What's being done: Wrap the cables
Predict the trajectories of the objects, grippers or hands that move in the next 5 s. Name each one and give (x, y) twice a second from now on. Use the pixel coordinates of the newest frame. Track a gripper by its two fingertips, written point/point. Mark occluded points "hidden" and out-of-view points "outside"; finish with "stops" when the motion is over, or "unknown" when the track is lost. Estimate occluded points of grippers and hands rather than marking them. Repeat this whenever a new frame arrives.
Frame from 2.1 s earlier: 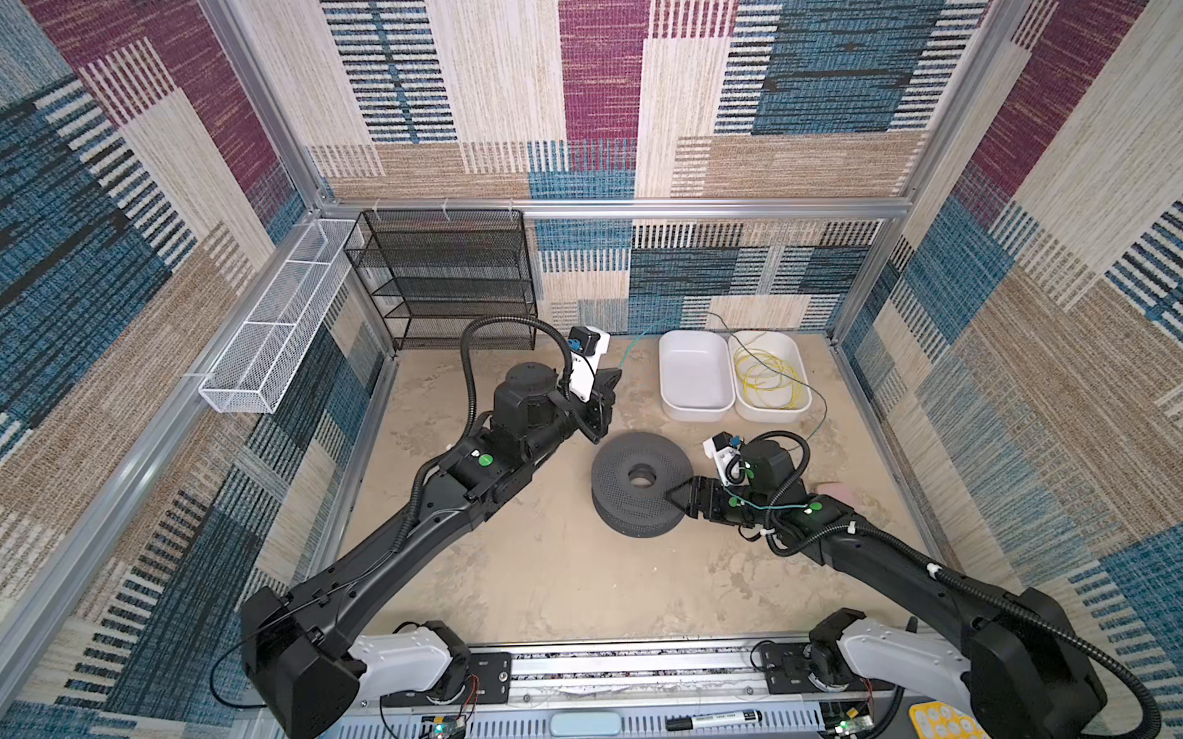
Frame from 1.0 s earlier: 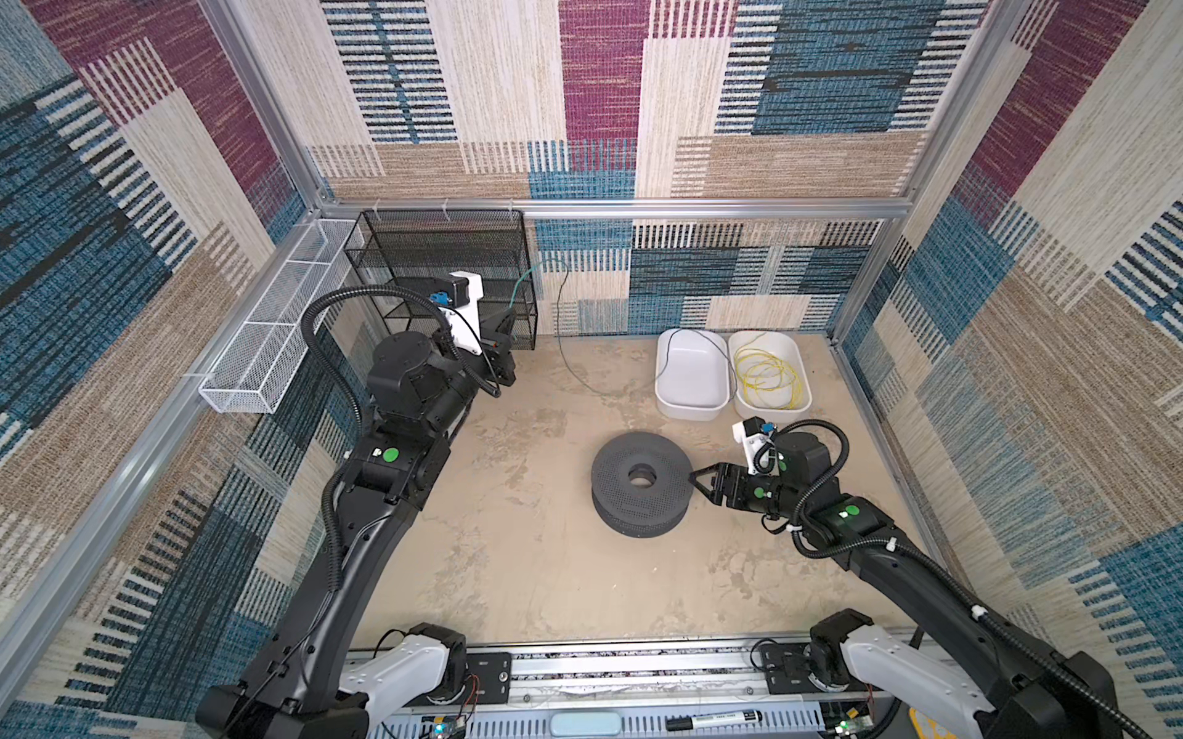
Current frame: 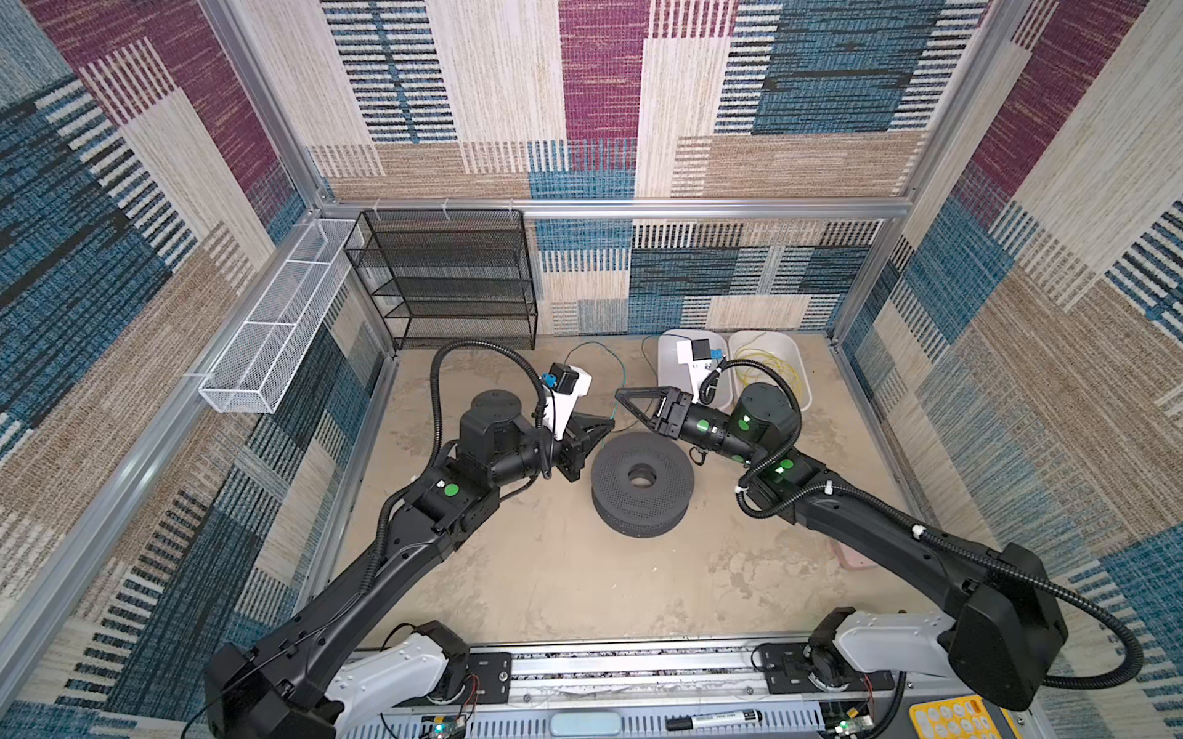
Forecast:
dark grey spool: (641, 482) (641, 482) (641, 482) (641, 482) (641, 482) (639, 471) (600, 471) (576, 475) (577, 475) (578, 479) (573, 498)
thin green cable: (625, 369) (614, 369) (623, 375) (625, 390) (625, 390) (626, 390) (628, 381) (625, 375) (619, 374) (609, 374) (585, 376)
robot's left gripper: (612, 422)/(612, 423) (615, 427)/(615, 428) (581, 438)/(607, 454) (561, 510)/(587, 507) (590, 490)/(611, 485) (611, 477)/(612, 477) (573, 436)/(575, 436) (592, 459)/(594, 460) (584, 458)/(609, 463) (524, 485)/(559, 489) (544, 494)/(568, 499)
robot's right gripper: (617, 394)/(621, 397) (615, 398)/(616, 398) (635, 411)/(635, 411) (655, 449)/(656, 449) (656, 450)/(657, 450) (657, 452)/(658, 452) (661, 433)/(662, 433) (651, 416)/(651, 416) (657, 419)/(658, 420) (600, 424)/(601, 424) (560, 445)/(561, 446)

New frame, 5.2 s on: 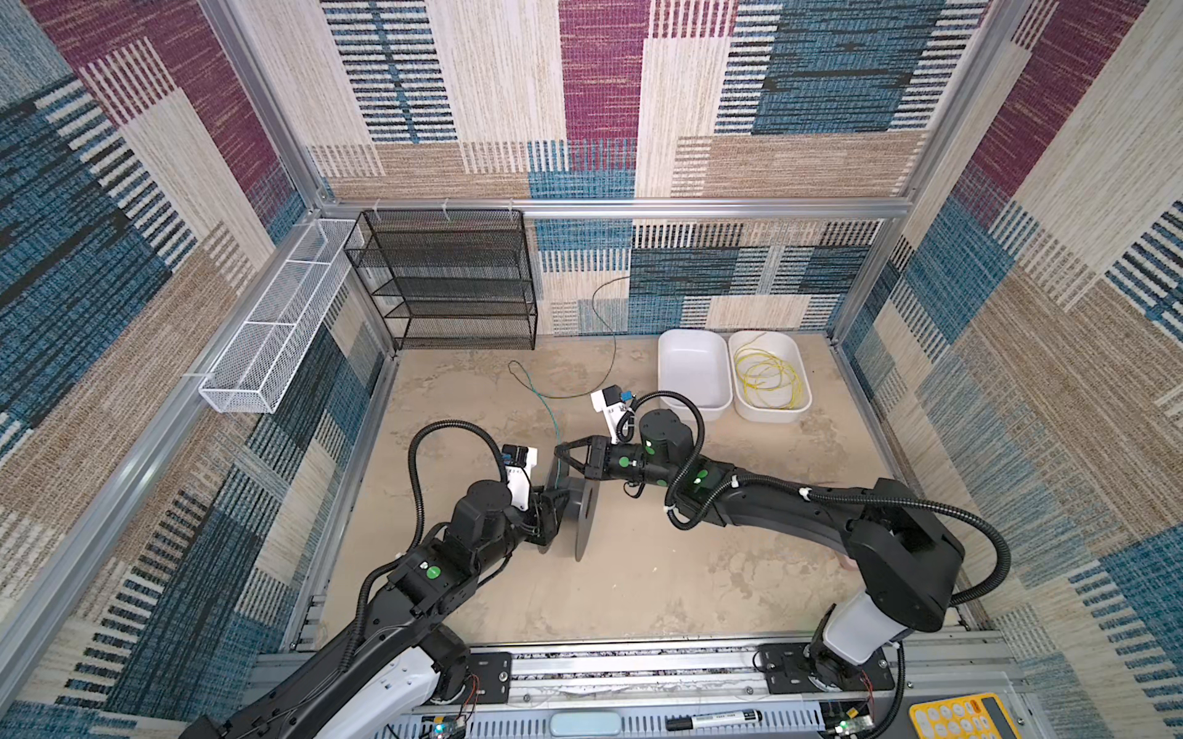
dark grey spool: (571, 506) (569, 512) (568, 512) (567, 512) (565, 511) (561, 510) (560, 510) (559, 513) (561, 515) (552, 524) (545, 529)
thin green cable: (575, 377) (575, 377) (575, 377) (575, 377) (576, 377) (575, 377) (576, 377) (575, 376) (576, 381) (577, 398) (576, 407)
robot's left gripper: (545, 489)/(568, 494) (551, 491)/(570, 494) (551, 488)/(562, 490) (548, 480)/(565, 484) (551, 480)/(558, 482) (548, 478)/(563, 481) (549, 480)/(557, 481) (548, 481)/(552, 482) (545, 474)/(548, 475) (533, 476)/(536, 477) (527, 486)/(530, 488)
robot's right gripper: (556, 451)/(557, 451) (559, 458)/(560, 459) (555, 459)/(556, 459) (556, 458)/(557, 458) (555, 457)/(556, 457) (556, 457)/(557, 457) (556, 459)/(556, 460) (555, 461)/(555, 461) (595, 422)/(606, 428) (637, 373)/(655, 383) (619, 393)/(636, 400)

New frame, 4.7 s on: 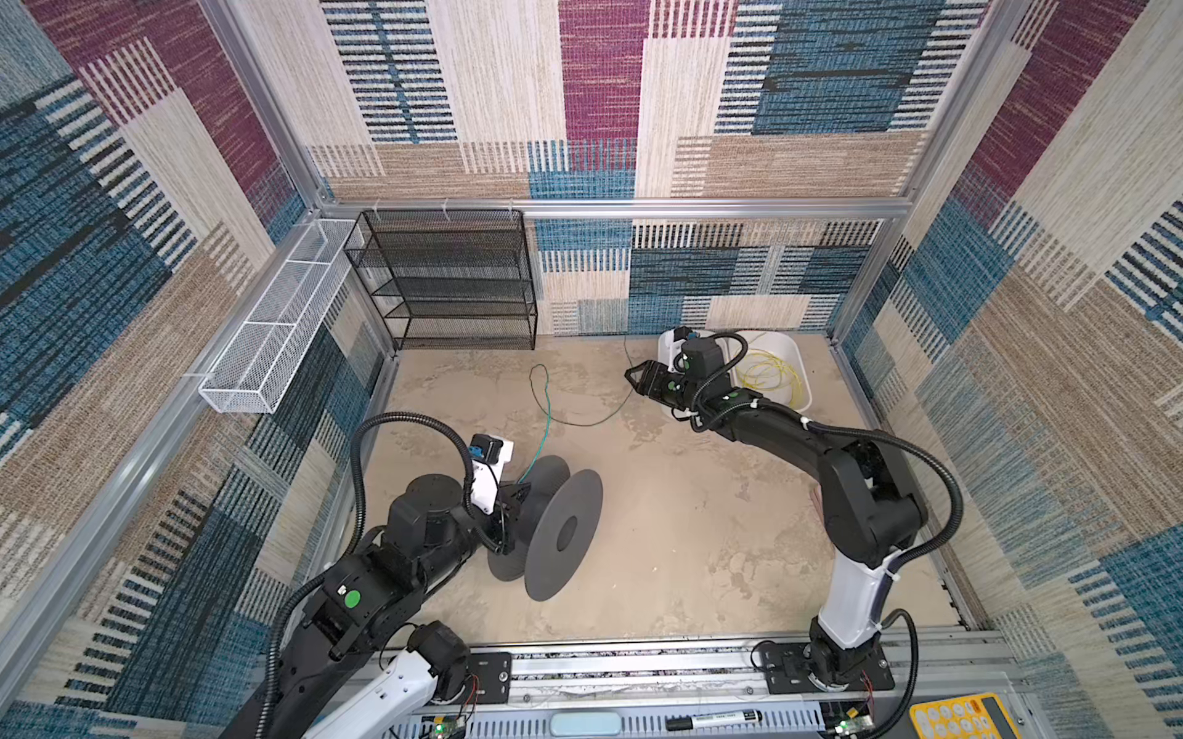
dark grey spool: (545, 528) (544, 530) (543, 532) (537, 505) (530, 478) (516, 412) (510, 360) (506, 314) (487, 331) (507, 397) (550, 443)
thin green cable: (577, 406) (575, 407) (573, 408) (581, 390) (588, 371) (625, 384) (629, 414) (625, 443) (665, 395) (718, 304) (727, 232)
robot's left gripper: (527, 484)/(530, 485) (527, 487)/(530, 489) (524, 489)/(527, 490) (516, 474)/(519, 476) (509, 443)/(512, 444) (489, 371)/(492, 371) (496, 316)/(499, 316) (466, 290)/(470, 289) (459, 311)/(462, 309) (490, 364)/(493, 363) (539, 410)/(542, 410)
robot's right gripper: (627, 373)/(644, 381) (618, 397)/(634, 403) (621, 391)/(622, 391) (629, 337)/(631, 337) (681, 337)/(683, 337) (702, 392)/(704, 392) (659, 448)/(661, 448) (632, 472)/(633, 472) (640, 429)/(642, 428) (685, 305)/(686, 305) (689, 233)/(691, 233)

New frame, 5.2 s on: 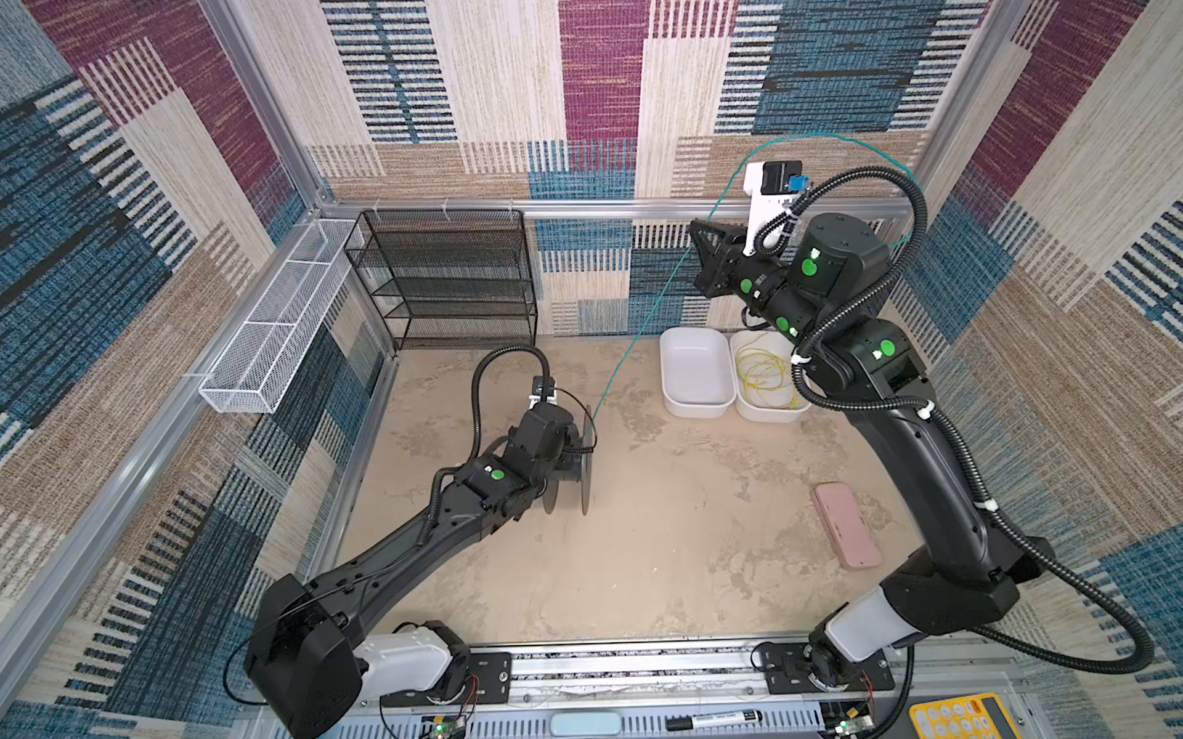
dark grey spool: (567, 462) (580, 482) (584, 456) (597, 464) (585, 433) (580, 392) (569, 358) (550, 342) (546, 346) (553, 356) (580, 385)
thin green cable: (730, 203) (712, 231) (665, 323) (653, 364) (654, 362) (656, 369) (659, 393) (659, 421) (662, 419) (671, 399) (676, 347)
robot's left gripper: (548, 427)/(551, 427) (563, 449)/(566, 450) (549, 461)/(552, 463) (558, 458)/(561, 460) (543, 427)/(546, 428) (544, 385)/(547, 386) (533, 354)/(535, 354) (511, 345)/(513, 344) (498, 353)/(500, 351) (506, 356)/(508, 354) (545, 369)/(547, 368)
robot's right gripper: (694, 223)/(696, 223) (706, 213)/(707, 213) (705, 249)/(707, 249) (702, 287)/(703, 287) (703, 333)/(704, 334) (703, 375)/(705, 375) (692, 412)/(693, 412) (674, 430)/(675, 430) (649, 439)/(650, 439) (595, 449)/(597, 448) (597, 384)/(599, 383)

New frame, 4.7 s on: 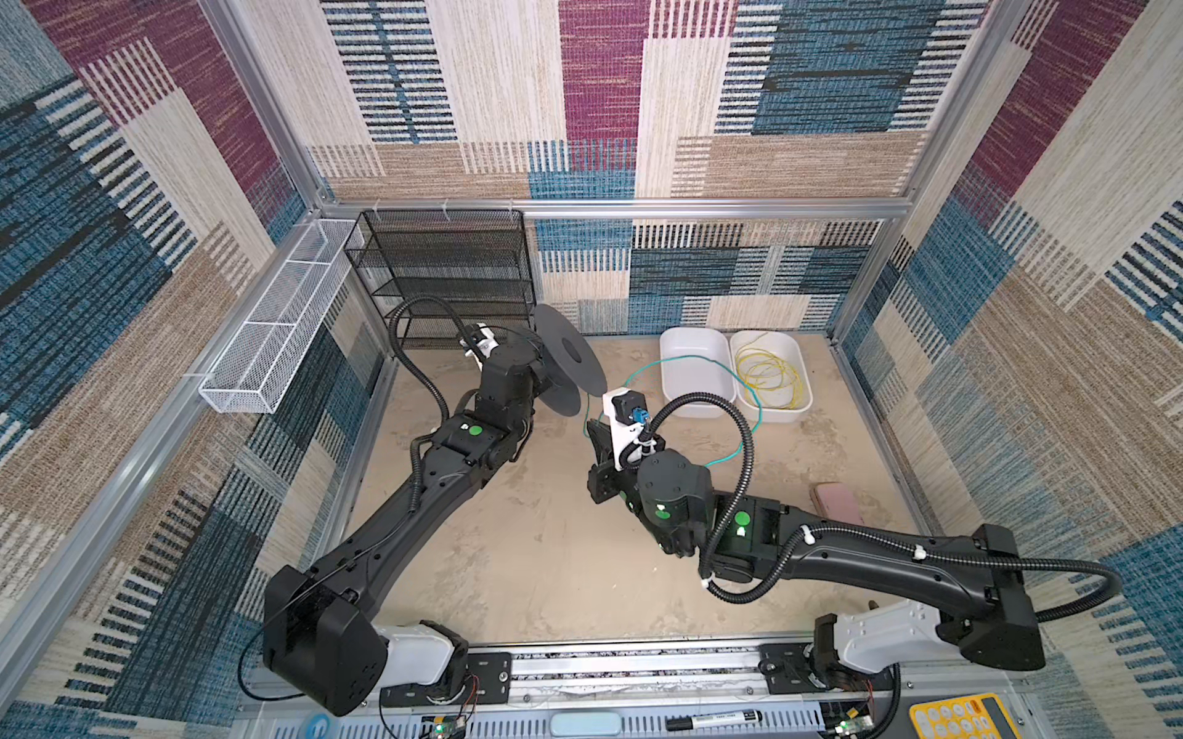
dark grey spool: (556, 360) (596, 401) (614, 433) (616, 449) (611, 448) (605, 445) (601, 452) stops
thin green cable: (675, 392) (677, 316) (682, 274) (660, 326) (638, 368) (624, 384) (622, 384) (634, 384) (639, 383) (636, 375) (635, 364)
robot's left gripper: (520, 358)/(522, 357) (567, 378)/(569, 377) (586, 411)/(589, 411) (592, 431)/(595, 432) (592, 458)/(594, 459) (586, 475)/(589, 475) (580, 475)/(582, 476) stops
robot's right gripper: (587, 426)/(589, 426) (606, 356)/(609, 355) (630, 343)/(632, 342) (646, 341)/(647, 340) (639, 344)/(640, 344) (624, 369)/(625, 369) (618, 381)/(620, 381) (623, 372)/(632, 375) (631, 350)/(641, 352) (633, 333)/(642, 335) (638, 325)/(639, 325)

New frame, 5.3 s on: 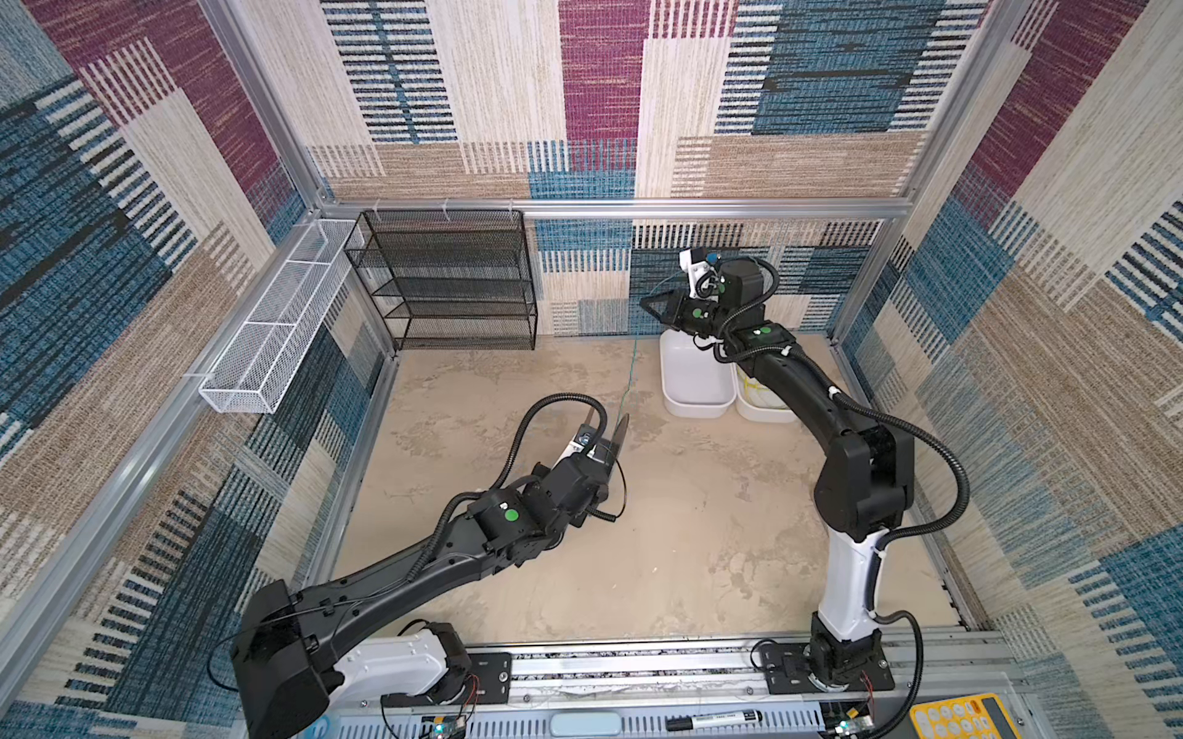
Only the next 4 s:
dark grey spool: (599, 460) (595, 451) (604, 454) (603, 447) (596, 422) (579, 393) (563, 363) (571, 368) (597, 405)
thin green cable: (634, 357) (627, 347) (629, 360) (634, 380) (637, 385) (637, 391) (636, 397) (608, 375) (560, 329)
robot's left gripper: (568, 475)/(571, 476) (568, 477)/(571, 478) (575, 478)/(577, 480) (571, 460)/(574, 461) (565, 418)/(568, 419) (551, 383)/(553, 383) (526, 370)/(528, 368) (539, 365)/(540, 363) (560, 386)/(563, 386)
robot's right gripper: (643, 299)/(644, 300) (635, 292)/(636, 293) (631, 308)/(632, 309) (641, 349)/(642, 349) (655, 361)/(656, 362) (656, 386)/(657, 386) (646, 398)/(647, 398) (606, 391)/(607, 390) (584, 355)/(585, 354)

